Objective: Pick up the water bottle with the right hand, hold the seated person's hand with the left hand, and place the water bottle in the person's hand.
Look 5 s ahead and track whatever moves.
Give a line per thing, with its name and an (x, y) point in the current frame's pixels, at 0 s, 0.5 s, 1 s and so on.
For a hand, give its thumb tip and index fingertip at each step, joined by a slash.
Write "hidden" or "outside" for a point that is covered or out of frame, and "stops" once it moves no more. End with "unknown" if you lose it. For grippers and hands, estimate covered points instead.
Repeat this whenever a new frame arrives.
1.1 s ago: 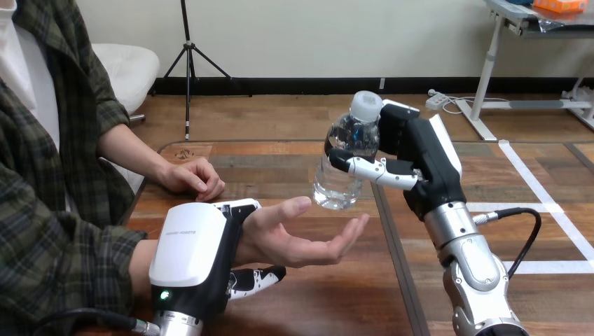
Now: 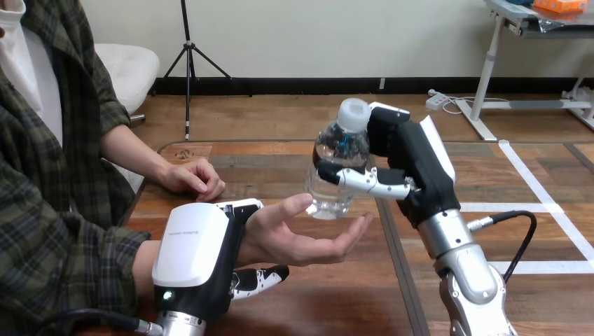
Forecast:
clear water bottle: (337, 163) (333, 175) (333, 180) (335, 182) (337, 187) (339, 184) (340, 180) stops
left robot hand: (287, 271)/(262, 210) (286, 271)/(262, 210) (286, 271)/(262, 210) (288, 269)/(264, 208) (291, 265)/(267, 206) (302, 259)/(278, 204) (306, 258)/(283, 203) stops
right robot hand: (316, 168)/(329, 137) (312, 181)/(327, 146) (313, 187)/(328, 149) (316, 193)/(330, 150) (317, 200)/(331, 151) (316, 198)/(332, 147) (318, 195)/(334, 141) (318, 195)/(334, 140) (316, 195)/(331, 140) (316, 194)/(325, 140) (316, 195)/(322, 132)
person's right hand: (312, 198)/(371, 215) (309, 197)/(371, 214) (301, 193)/(371, 214) (298, 184)/(369, 215) (301, 171)/(364, 218) (307, 157)/(361, 218) stops

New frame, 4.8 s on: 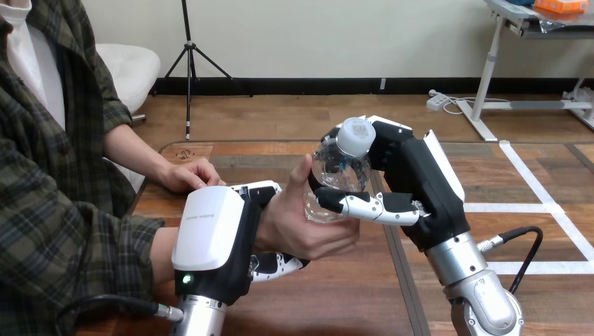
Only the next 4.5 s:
clear water bottle: (338, 177) (338, 181) (339, 184) (345, 187) (352, 188) (359, 191) (344, 201) (313, 202) (280, 201) (246, 200)
left robot hand: (309, 259)/(284, 202) (309, 266)/(287, 205) (311, 275)/(294, 205) (319, 281)/(289, 175) (332, 280)/(286, 154) (380, 289)/(327, 136) (388, 280)/(341, 125) (369, 263)/(331, 122) (346, 245)/(319, 121) (322, 227)/(306, 121)
right robot hand: (316, 193)/(322, 140) (316, 197)/(321, 120) (319, 200)/(329, 103) (322, 204)/(339, 97) (327, 204)/(349, 94) (334, 195)/(358, 90) (343, 186)/(364, 91) (353, 181)/(367, 96) (363, 177)/(370, 101) (372, 173)/(373, 107)
person's right hand: (308, 155)/(358, 217) (311, 158)/(359, 219) (311, 163)/(362, 223) (315, 167)/(368, 229) (320, 171)/(376, 233) (332, 182)/(375, 229) (325, 185)/(358, 229) (296, 187)/(327, 228) (263, 189)/(294, 227) (230, 192)/(261, 226)
person's left hand: (207, 188)/(204, 198) (207, 189)/(203, 198) (207, 189)/(202, 199) (206, 189)/(200, 199) (206, 190)/(198, 200) stops

